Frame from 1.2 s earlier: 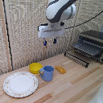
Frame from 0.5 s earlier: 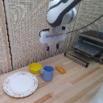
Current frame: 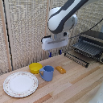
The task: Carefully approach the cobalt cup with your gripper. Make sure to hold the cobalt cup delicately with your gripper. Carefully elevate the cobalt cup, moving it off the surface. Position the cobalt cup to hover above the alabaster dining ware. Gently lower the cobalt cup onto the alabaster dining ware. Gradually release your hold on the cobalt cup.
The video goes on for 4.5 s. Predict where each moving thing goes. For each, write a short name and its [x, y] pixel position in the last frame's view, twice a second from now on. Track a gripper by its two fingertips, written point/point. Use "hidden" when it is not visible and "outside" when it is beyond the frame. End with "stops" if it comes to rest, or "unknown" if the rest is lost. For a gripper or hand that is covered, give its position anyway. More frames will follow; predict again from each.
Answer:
blue cup: [47, 73] [47, 73] [47, 73] [47, 73] [46, 73] [46, 73] [46, 66] [43, 60] [34, 60] [24, 65]
gripper: [60, 54]/[51, 56] [59, 59]/[51, 61] [58, 65]/[50, 68] [57, 70]/[48, 73] [56, 72]/[49, 74] [52, 71]/[51, 71] [52, 65]/[51, 65] [50, 57]/[49, 57] [39, 56]/[39, 57] [28, 61]/[28, 61]

